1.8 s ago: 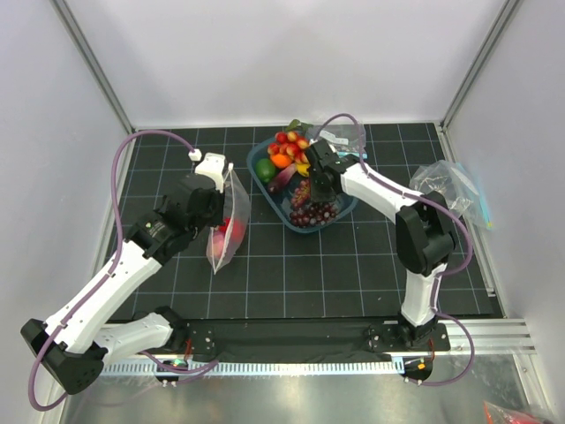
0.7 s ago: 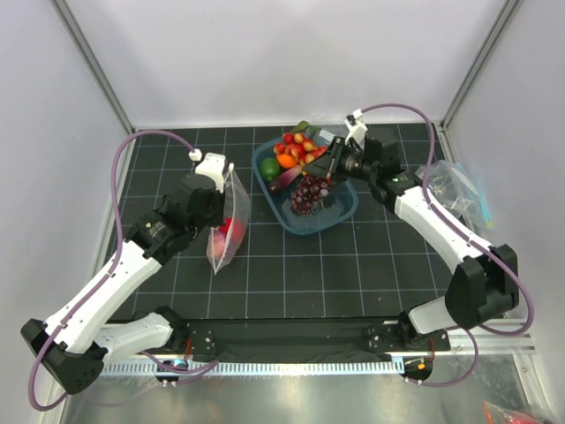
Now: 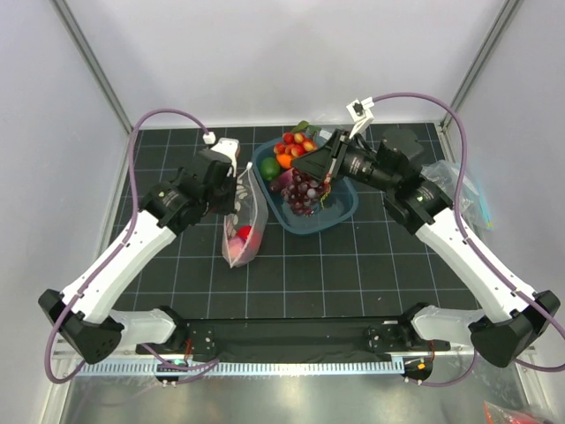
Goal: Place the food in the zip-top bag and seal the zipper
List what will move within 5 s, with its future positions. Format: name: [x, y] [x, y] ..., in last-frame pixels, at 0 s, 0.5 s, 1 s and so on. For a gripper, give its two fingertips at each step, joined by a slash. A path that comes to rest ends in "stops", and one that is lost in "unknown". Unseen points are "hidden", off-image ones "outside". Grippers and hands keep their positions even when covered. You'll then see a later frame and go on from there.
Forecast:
clear dotted zip-top bag: [245, 217] [247, 221] [246, 221] [226, 219] [215, 228] [217, 232] [216, 232] [214, 230] [211, 228] stops
dark purple grape bunch: [302, 189] [288, 197] [266, 200] [263, 198] [282, 202] [281, 204] [270, 206] [255, 207] [241, 207] [231, 210] [214, 217]
robot's left gripper: [233, 200]/[233, 200] [244, 205]/[244, 205] [239, 203]/[239, 203] [212, 194]/[212, 194] [210, 197]/[210, 197] [231, 208]/[231, 208] [225, 206]/[225, 206] [226, 209]/[226, 209] [220, 207]/[220, 207] stops
robot's right gripper: [292, 162]/[293, 162] [275, 171]/[276, 171] [255, 174]/[256, 173] [250, 165]/[251, 164] [272, 172]/[274, 171] [277, 171]/[279, 170] [259, 177]/[260, 176] [250, 175]/[251, 174] [231, 177]/[231, 176] [224, 184]/[224, 183] [203, 187]/[202, 185]

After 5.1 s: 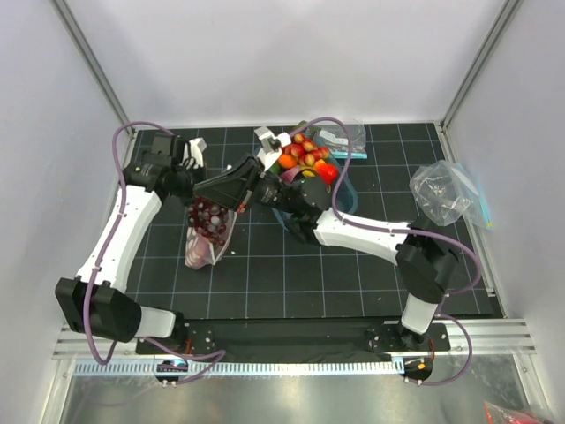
clear dotted zip-top bag: [210, 224] [210, 223] [211, 222] [212, 221] [212, 218] [222, 223] [221, 222] [221, 223] [222, 224] [222, 224] [240, 207]
dark purple grape bunch: [208, 219] [203, 221] [217, 219] [227, 215] [224, 223] [228, 232] [227, 232] [227, 233] [227, 233] [227, 233] [247, 221]
robot's left gripper: [220, 206]/[220, 206] [220, 203]/[220, 203] [218, 204]/[218, 204] [216, 203]/[216, 203] [209, 200]/[209, 200] [206, 201]/[206, 201] [207, 201]/[207, 201] [208, 202]/[208, 202] [208, 202]/[208, 202] [208, 202]/[208, 202] [204, 200]/[204, 200]
robot's right gripper: [195, 190]/[194, 188] [185, 198]/[185, 196] [210, 188]/[210, 187] [224, 180]/[224, 180] [213, 199]/[214, 198] [210, 198]/[229, 187] [240, 201]/[256, 194] [251, 212]/[262, 208] [246, 209]/[256, 206] [252, 215]/[252, 215] [254, 193]/[254, 193]

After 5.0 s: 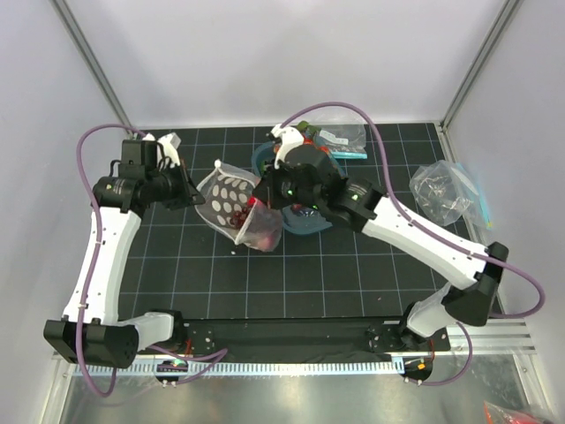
clear dotted zip-top bag: [240, 207] [231, 208] [247, 218] [244, 218] [244, 219] [246, 220] [245, 224] stops
dark purple grape bunch: [247, 221] [228, 223] [250, 228] [246, 229] [246, 232] [247, 231] [248, 235] stops
red-orange round fruit: hidden [326, 172] hidden [326, 172] [326, 172] [322, 176] [321, 179] [317, 180] [310, 183] [303, 186] [272, 228]
robot's left gripper: [204, 200]/[204, 200] [214, 189]/[214, 189] [232, 202]/[232, 202] [228, 198]/[228, 198] [229, 198]/[230, 198] [241, 191]/[241, 191] [231, 208]/[231, 208] [227, 204]/[227, 204] [232, 200]/[232, 200] [230, 207]/[230, 207] [230, 208]/[230, 208]
robot's right gripper: [255, 192]/[255, 192] [268, 203]/[268, 203] [293, 204]/[308, 202] [316, 190]/[340, 192] [316, 185]/[343, 176] [309, 173]/[333, 157] [312, 180]/[333, 162] [321, 179]/[336, 166] [329, 177]/[344, 166] [304, 193]/[319, 179] [272, 242]/[281, 223]

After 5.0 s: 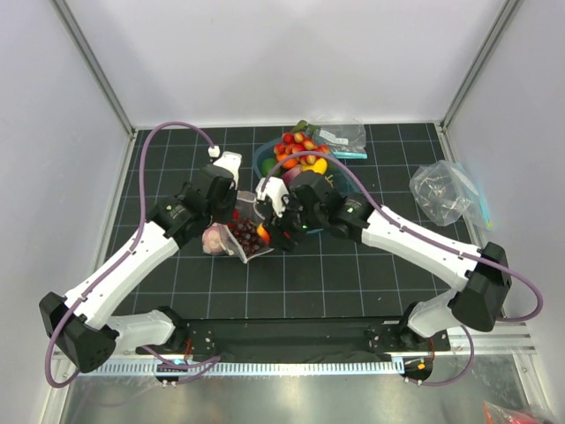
clear dotted zip-top bag: [242, 227] [240, 227] [237, 228] [234, 230] [234, 230] [235, 230] [249, 226] [241, 232] [219, 243] stops
dark purple grape bunch: [246, 238] [245, 238] [242, 236] [235, 236] [235, 236] [235, 235] [252, 242] [246, 239] [223, 249] stops
red-orange round fruit: [269, 232] [251, 228] [249, 232] [245, 238] [245, 238] [248, 238] [239, 226] [227, 227] [211, 239] stops
robot's left gripper: [230, 207]/[230, 207] [228, 208]/[228, 208] [226, 208]/[226, 208] [225, 208]/[225, 208] [225, 208]/[225, 208] [225, 208]/[225, 208] [233, 204]/[233, 204] [213, 211]/[213, 211] [210, 219]/[210, 219] [209, 219]/[210, 219] [216, 223]/[216, 223]
robot's right gripper: [271, 243]/[280, 225] [251, 240]/[261, 223] [247, 232]/[267, 209] [266, 205]/[284, 193] [267, 228]/[279, 217] [268, 246]/[273, 241] [272, 225]/[273, 225] [274, 229]/[278, 226] [276, 216]/[294, 209] [278, 192]/[304, 194] [276, 181]/[299, 192]

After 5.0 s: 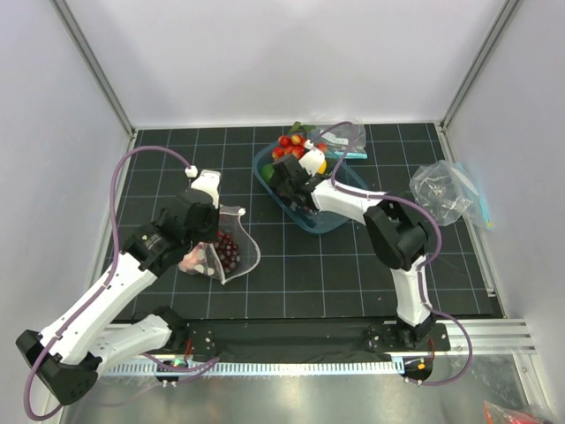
clear dotted zip-top bag: [220, 246] [220, 246] [220, 246] [220, 246] [220, 246] [220, 246] [220, 246] [219, 246] [218, 245] [218, 243] [233, 243]
dark purple grape bunch: [225, 252] [225, 252] [225, 252] [225, 252] [225, 252] [225, 252] [225, 253] [224, 253] [222, 253] [224, 253] [242, 255]
red-orange round fruit: [213, 239] [213, 239] [213, 239] [213, 239] [213, 239] [213, 239] [213, 239] [213, 239] [212, 239] [210, 239] [231, 241]
purple eggplant: hidden hidden [299, 180] [293, 189] [279, 222] [266, 256] [243, 243] [234, 238] [235, 240] [234, 237] [240, 241]
robot's left gripper: [216, 222]/[216, 223] [216, 222]/[216, 222] [216, 222]/[216, 222] [216, 222]/[216, 222] [216, 222]/[216, 222] [216, 222]/[216, 222] [216, 222]/[216, 222] [215, 222]/[215, 222] [208, 219]/[208, 219] [206, 219]/[206, 219] [226, 214]/[226, 214]
robot's right gripper: [276, 181]/[297, 192] [292, 190]/[305, 196] [293, 190]/[308, 193] [290, 200]/[304, 199] [291, 246]/[298, 237] [279, 271]/[284, 260] [241, 242]/[252, 236] [238, 229]/[257, 222] [257, 240]/[272, 230] [252, 250]/[259, 246] [255, 234]/[255, 234]

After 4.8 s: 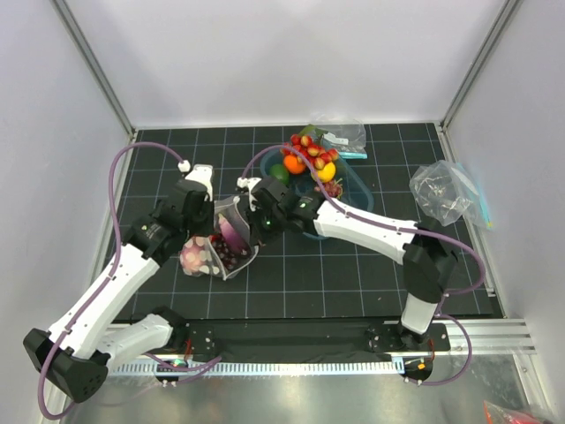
clear dotted zip-top bag: [219, 242] [256, 244] [253, 242] [246, 241] [252, 238] [258, 238] [259, 238] [260, 239] [263, 240] [268, 240] [272, 242]
dark purple grape bunch: [227, 253] [266, 260] [259, 259] [249, 256] [257, 257] [263, 255] [264, 253] [265, 252] [270, 251] [276, 248] [281, 246]
red-orange round fruit: [210, 241] [264, 242] [254, 244] [239, 245] [244, 244] [248, 244] [250, 245] [251, 245] [253, 247] [257, 250] [261, 250]
purple eggplant: [233, 236] [252, 249] [255, 248] [254, 245] [259, 243] [263, 241] [265, 240] [266, 240] [270, 237] [276, 232] [281, 231]
robot's left gripper: [211, 220]/[212, 220] [240, 221]/[240, 221] [248, 228]/[248, 228] [245, 226]/[246, 226] [248, 225]/[249, 225] [250, 228]/[254, 228] [241, 229]/[257, 230] [238, 225]/[252, 227] [238, 226]/[258, 230] [244, 231]/[267, 236] [259, 238]/[283, 248]
robot's right gripper: [252, 242]/[253, 242] [255, 221]/[255, 221] [252, 233]/[252, 233] [250, 231]/[250, 231] [253, 228]/[253, 228] [256, 230]/[256, 229] [252, 229]/[261, 226] [249, 224]/[271, 219] [260, 220]/[263, 220] [264, 215]/[264, 215] [268, 209]/[268, 209]

